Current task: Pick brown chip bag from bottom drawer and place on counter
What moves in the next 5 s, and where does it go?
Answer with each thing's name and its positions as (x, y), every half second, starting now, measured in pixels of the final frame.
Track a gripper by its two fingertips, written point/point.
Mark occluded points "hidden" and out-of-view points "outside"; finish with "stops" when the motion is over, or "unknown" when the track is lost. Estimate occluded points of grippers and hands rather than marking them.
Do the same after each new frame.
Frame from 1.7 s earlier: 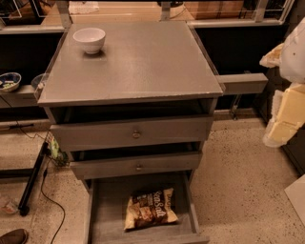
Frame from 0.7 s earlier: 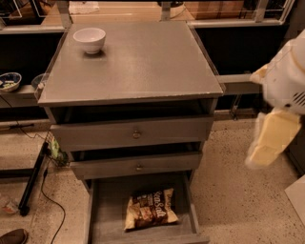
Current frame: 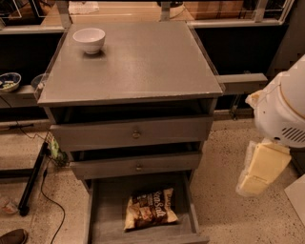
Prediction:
robot gripper: (242, 192)/(246, 100) (237, 187)/(245, 107) (229, 186)/(238, 119) (227, 187)/(235, 122) (221, 191)/(231, 130) (212, 195)/(224, 138) (208, 197)/(219, 141) (205, 201)/(215, 147) (197, 209)/(205, 157) (194, 211)/(202, 160) (192, 213)/(199, 164)

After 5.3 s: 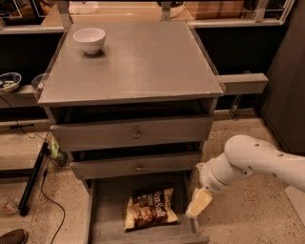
robot gripper: (190, 214)/(197, 166) (183, 208)/(190, 162) (178, 206)/(186, 161) (175, 207)/(183, 162) (173, 211)/(182, 169) (172, 213)/(180, 172) (168, 217)/(176, 175) (163, 216)/(172, 178) (158, 216)/(168, 180) (156, 217)/(166, 182) (154, 218)/(164, 184)

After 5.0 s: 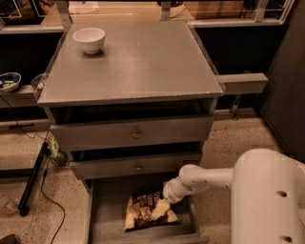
robot gripper: (154, 218)/(164, 184) (151, 221)/(163, 187) (149, 224)/(161, 190) (147, 224)/(160, 190) (145, 224)/(157, 191) (145, 221)/(157, 190) (144, 221)/(156, 189) (145, 218)/(156, 188) (145, 216)/(156, 188) (145, 217)/(156, 189) (145, 218)/(155, 191)

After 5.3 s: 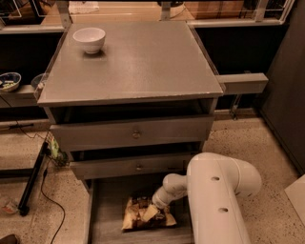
brown chip bag: (149, 212) (145, 216) (144, 216) (143, 215) (143, 214) (146, 211) (149, 209) (153, 208) (159, 210) (163, 207) (168, 202)
robot gripper: (145, 219)/(154, 192) (147, 215)/(153, 199) (148, 212)/(152, 204) (148, 211)/(151, 204) (147, 209)/(150, 203) (148, 206)/(150, 200) (150, 203)/(153, 198) (155, 203)/(157, 197) (160, 205)/(163, 200) (163, 203)/(166, 197) (168, 199)/(171, 193)

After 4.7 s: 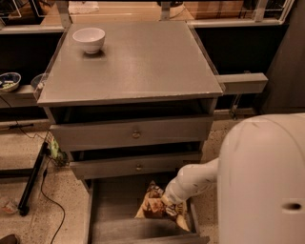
brown chip bag: (164, 205) (170, 201) (177, 196) (182, 192) (185, 183) (187, 175) (189, 171) (193, 167) (195, 158) (197, 151) (197, 148)
robot gripper: (164, 202)/(167, 196) (170, 197)/(173, 191) (177, 193)/(180, 187) (182, 188)/(185, 183) (185, 180)/(188, 174) (187, 172)/(190, 166) (189, 167)/(192, 162) (192, 163)/(195, 157) (194, 155)/(198, 149) (196, 148)/(199, 141) (196, 144)/(200, 138)

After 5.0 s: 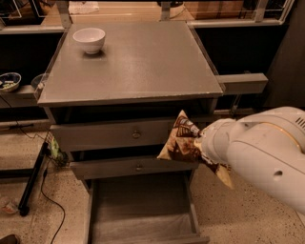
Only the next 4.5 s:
brown chip bag: (197, 148) (204, 130) (209, 111) (208, 94) (208, 88) (213, 76) (213, 55) (206, 47) (201, 46) (192, 50)
robot gripper: (196, 144)/(200, 138) (203, 126)/(206, 119) (208, 106)/(211, 99) (206, 89)/(209, 82) (207, 82)/(211, 76) (211, 70)/(215, 63) (209, 48)/(213, 41) (203, 38)/(207, 32) (200, 39)/(203, 32) (191, 43)/(195, 36)

